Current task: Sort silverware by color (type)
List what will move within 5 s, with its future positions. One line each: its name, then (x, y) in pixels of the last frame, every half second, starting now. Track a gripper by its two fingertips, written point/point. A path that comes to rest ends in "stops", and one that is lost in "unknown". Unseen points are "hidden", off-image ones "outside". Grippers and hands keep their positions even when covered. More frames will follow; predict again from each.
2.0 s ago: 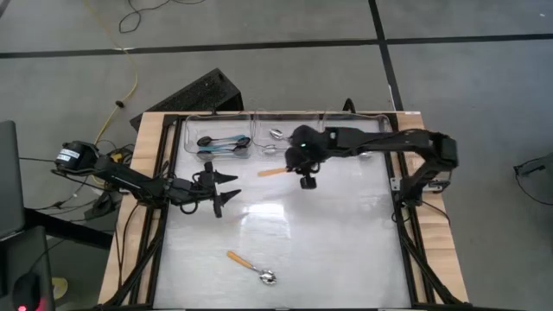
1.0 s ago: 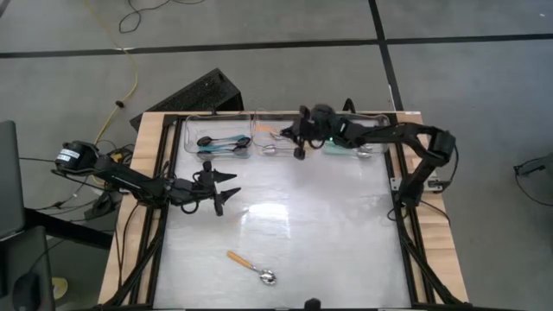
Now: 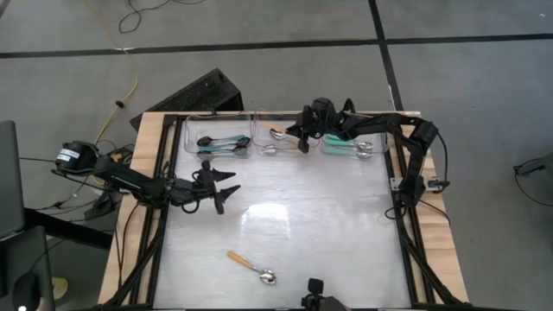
robot's left gripper: (236, 175)/(240, 185) (235, 173)/(240, 184) (235, 173)/(240, 183) (235, 173)/(240, 183) (235, 173)/(240, 183) (235, 172)/(240, 183) (236, 175)/(240, 185) (237, 176)/(241, 186) (242, 197)/(240, 209) (240, 203)/(237, 216) (241, 194)/(239, 208)
robot's right gripper: (285, 133)/(286, 130) (286, 133)/(286, 130) (286, 131)/(287, 128) (285, 133)/(288, 126) (285, 134)/(288, 125) (285, 134)/(288, 126) (283, 132)/(286, 123) (279, 124)/(281, 114) (276, 168)/(274, 155) (278, 203)/(275, 190) (276, 217)/(277, 203)

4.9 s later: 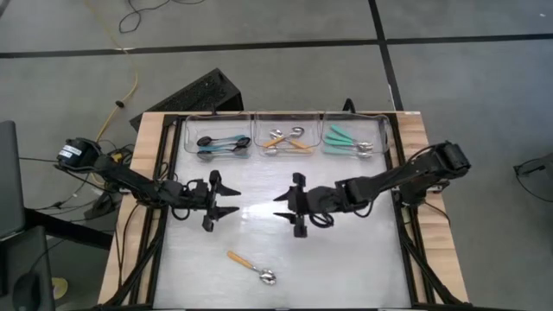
robot's right gripper: (274, 214)/(274, 200) (284, 231)/(286, 218) (285, 231)/(287, 218) (278, 236)/(280, 223) (278, 239)/(280, 225) (277, 233)/(278, 219) (269, 233)/(271, 220) (269, 241)/(270, 224) (266, 233)/(268, 217) (267, 249)/(270, 232) (262, 252)/(265, 236)

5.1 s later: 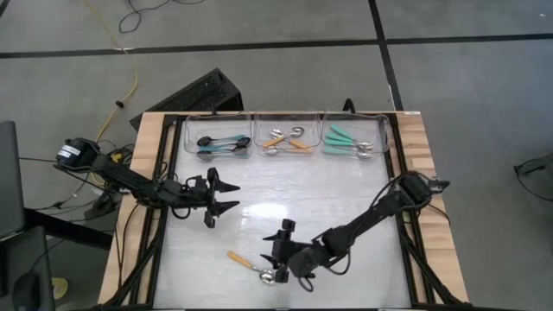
orange-handled spoon: (252, 268) (252, 268) (252, 268) (252, 268) (252, 268) (252, 268) (252, 268) (252, 268) (253, 264) (256, 258) (266, 234)
robot's right gripper: (260, 254)/(263, 237) (249, 258)/(251, 241) (254, 267)/(254, 248) (259, 281)/(260, 261) (250, 275)/(252, 255) (245, 279)/(246, 260) (247, 278)/(249, 259) (250, 275)/(252, 257) (253, 267)/(256, 255) (255, 258)/(256, 255) (263, 237)/(264, 233)

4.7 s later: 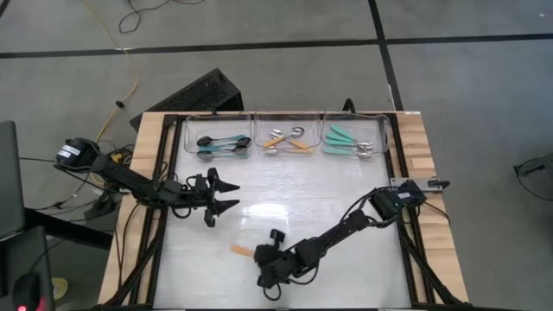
orange-handled spoon: (257, 256) (272, 220) (286, 185) (284, 131) (287, 135) (288, 138) (289, 141) stops
robot's left gripper: (240, 188)/(240, 200) (240, 189)/(240, 201) (240, 188)/(240, 201) (239, 186)/(240, 199) (240, 186)/(241, 199) (240, 186)/(241, 199) (240, 187)/(241, 199) (241, 189)/(240, 202) (243, 199)/(238, 212) (243, 193)/(238, 206) (242, 191)/(237, 203)
robot's right gripper: (256, 253)/(257, 250) (267, 222)/(268, 219) (285, 186)/(286, 183) (286, 135)/(287, 132) (288, 134)/(289, 131) (287, 142)/(289, 136) (294, 131)/(298, 118) (340, 155)/(341, 140) (346, 176)/(345, 164) (345, 178)/(342, 165) (344, 186)/(341, 172)

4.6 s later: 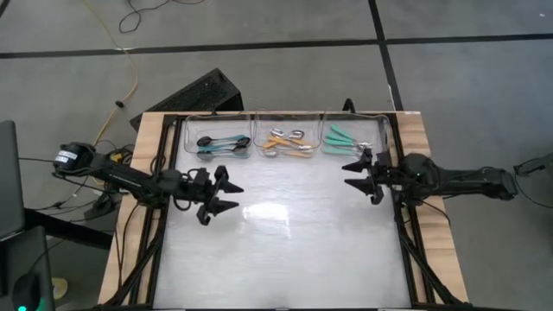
robot's left gripper: (243, 191)/(239, 204) (241, 192)/(235, 205) (244, 179)/(240, 190) (244, 178)/(240, 190) (244, 169)/(242, 181) (244, 169)/(242, 181) (243, 169)/(242, 181) (243, 168)/(241, 180) stops

